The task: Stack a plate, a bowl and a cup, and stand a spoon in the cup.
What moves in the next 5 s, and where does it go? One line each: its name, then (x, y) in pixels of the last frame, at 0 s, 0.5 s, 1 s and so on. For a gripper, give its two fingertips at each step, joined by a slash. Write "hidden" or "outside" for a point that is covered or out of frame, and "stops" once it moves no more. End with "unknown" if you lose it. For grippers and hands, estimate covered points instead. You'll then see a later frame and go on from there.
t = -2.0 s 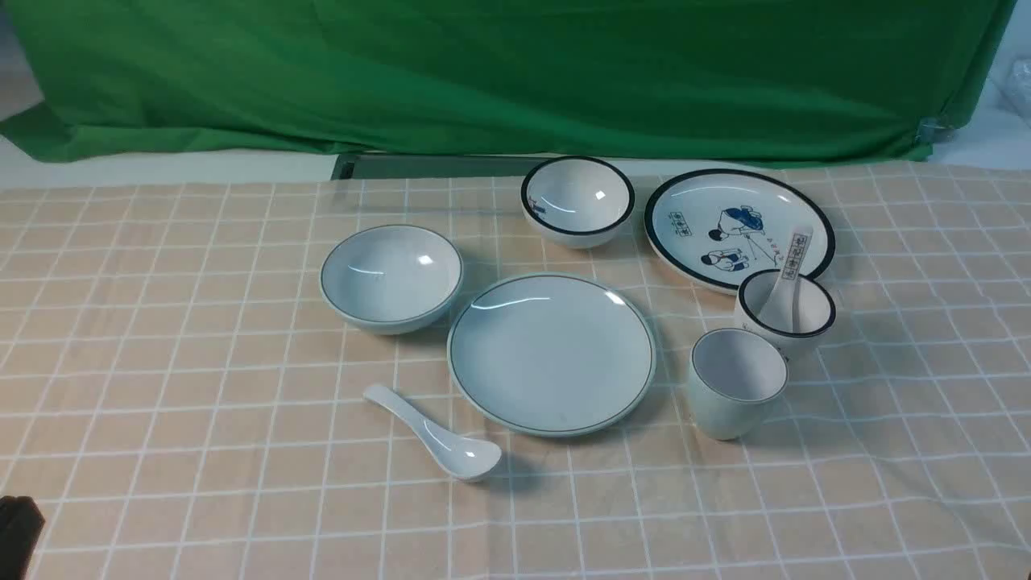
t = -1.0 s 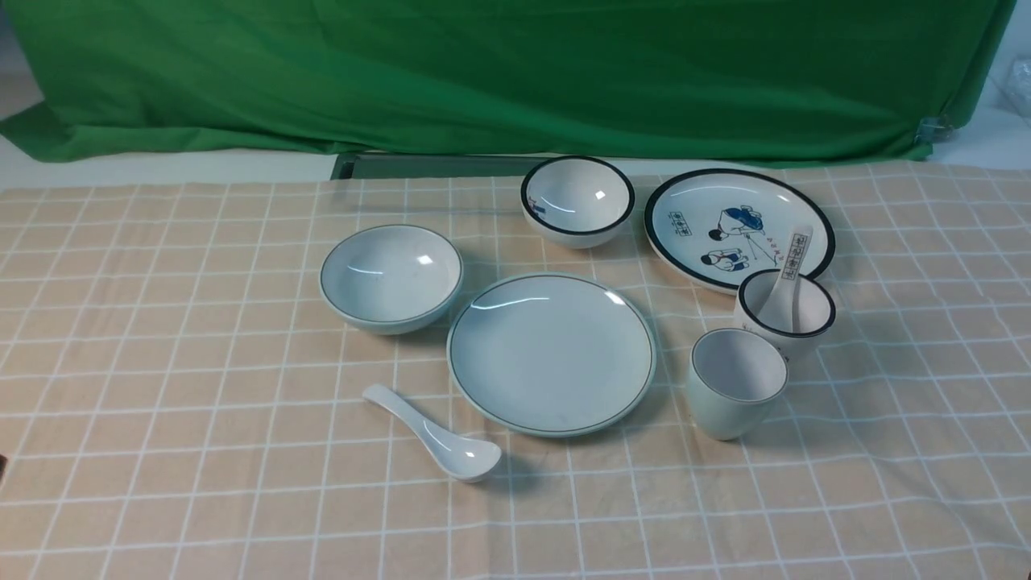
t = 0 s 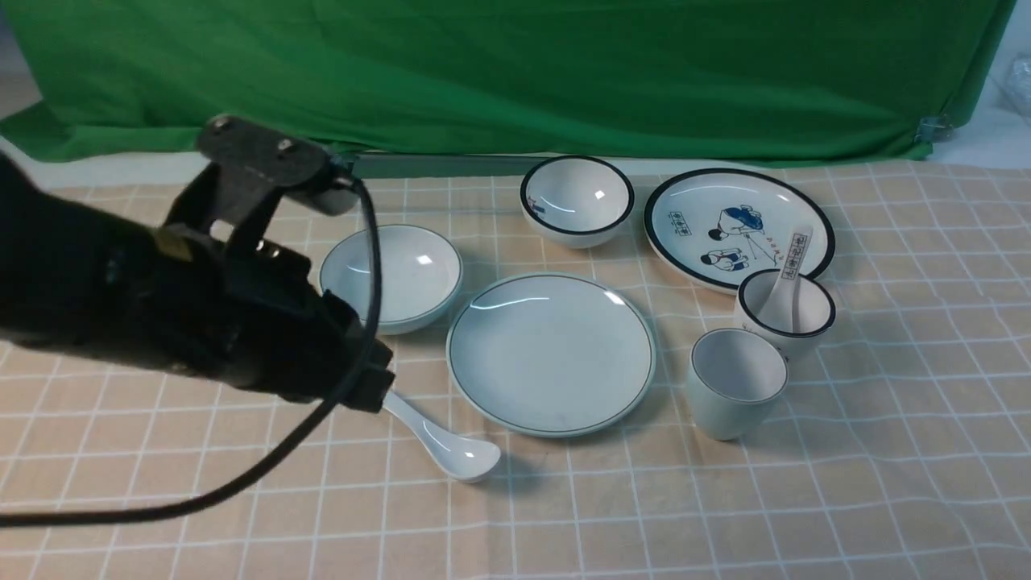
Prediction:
white bowl with thin rim: (391, 279) (391, 279) (391, 279) (384, 275) (420, 280) (519, 313) (556, 341) stops
plain white cup: (736, 383) (736, 383) (736, 383) (736, 383) (736, 383) (736, 383) (736, 383) (736, 383) (736, 383) (731, 370) (699, 315)
robot's left gripper: (377, 358)/(377, 359) (396, 318)/(406, 324) (390, 279)/(414, 309) (397, 310)/(411, 335) (391, 315)/(393, 318) (567, 378)/(568, 382) (576, 397)/(578, 406) (571, 336)/(598, 402) (499, 235)/(500, 236) (237, 393)/(237, 393) (229, 391)/(229, 392)
robot's right gripper: outside outside outside outside outside outside outside (991, 558)/(1029, 522) (773, 409)/(810, 386) (686, 400)/(710, 384) (611, 305)/(619, 300)

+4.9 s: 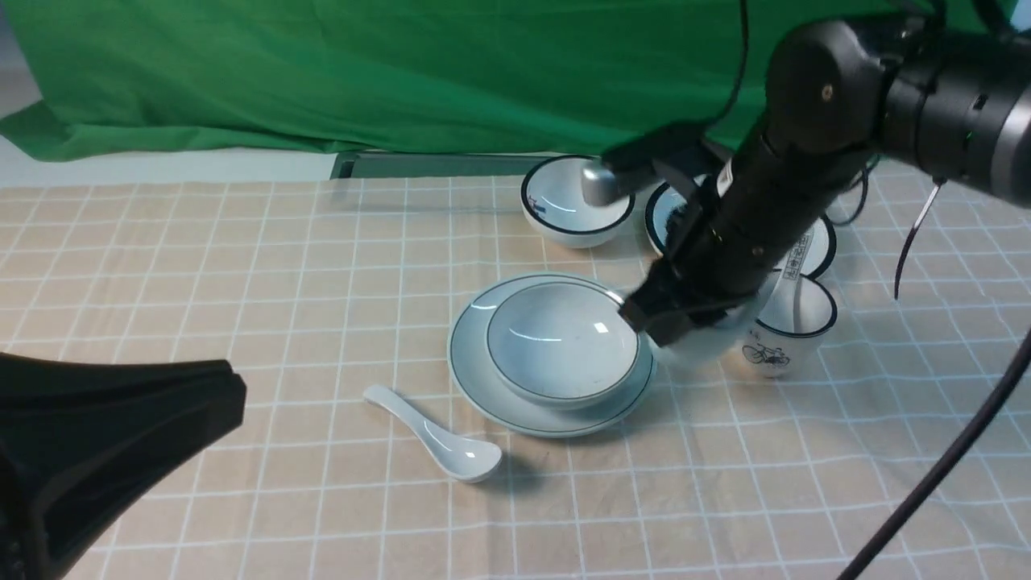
plain white cup: (710, 314) (655, 319) (599, 324) (565, 327) stops
plain white spoon: (437, 437) (437, 437) (437, 437) (437, 437) (437, 437) (450, 430) (509, 377) (565, 276) (557, 260) (562, 277) (562, 279)
robot's left gripper: (230, 393)/(230, 393) (228, 392)/(228, 392) (228, 394)/(228, 394) (102, 365)/(103, 365) (123, 395)/(124, 395) (136, 413)/(136, 413) (135, 415)/(135, 415) (134, 414)/(135, 414) (134, 414)/(135, 414) (135, 411)/(135, 412) (100, 390)/(100, 390)
robot's right gripper: (655, 335)/(663, 330) (543, 345)/(550, 340) (518, 339)/(564, 311) (410, 341)/(449, 306) (371, 415)/(412, 378) (381, 422)/(405, 400) (450, 318)/(466, 301) (512, 212)/(531, 204) (536, 196)/(555, 190) (532, 232)/(570, 220) (655, 271)/(706, 250)

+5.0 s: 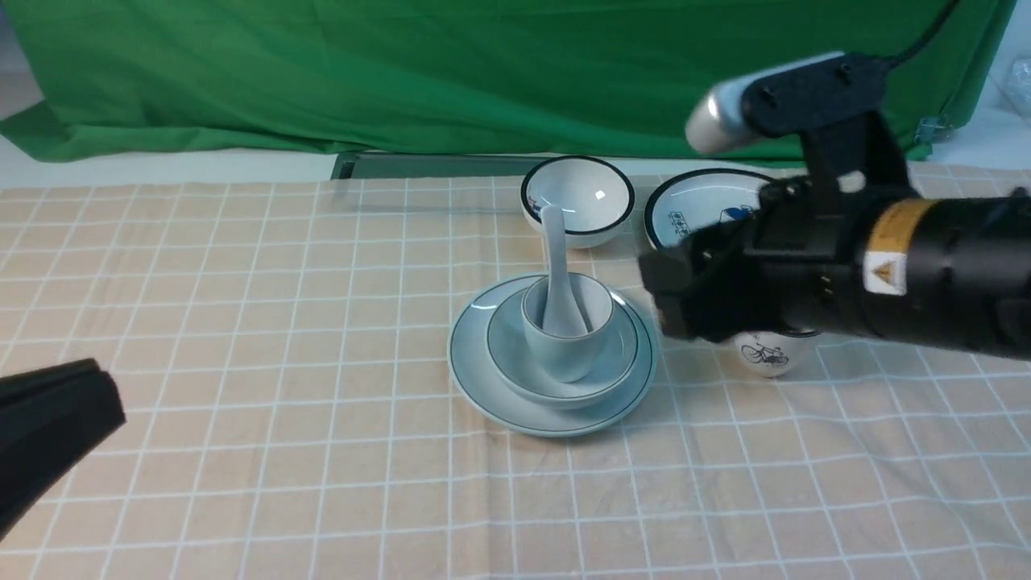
robot's left gripper: (100, 390)/(100, 390) (174, 495)/(174, 496) (237, 578)/(238, 578) outside outside outside outside (9, 507)/(9, 507) stops
robot's right gripper: (655, 271)/(706, 250) (923, 489)/(927, 487) (1010, 463)/(1012, 460) outside outside outside outside outside stops

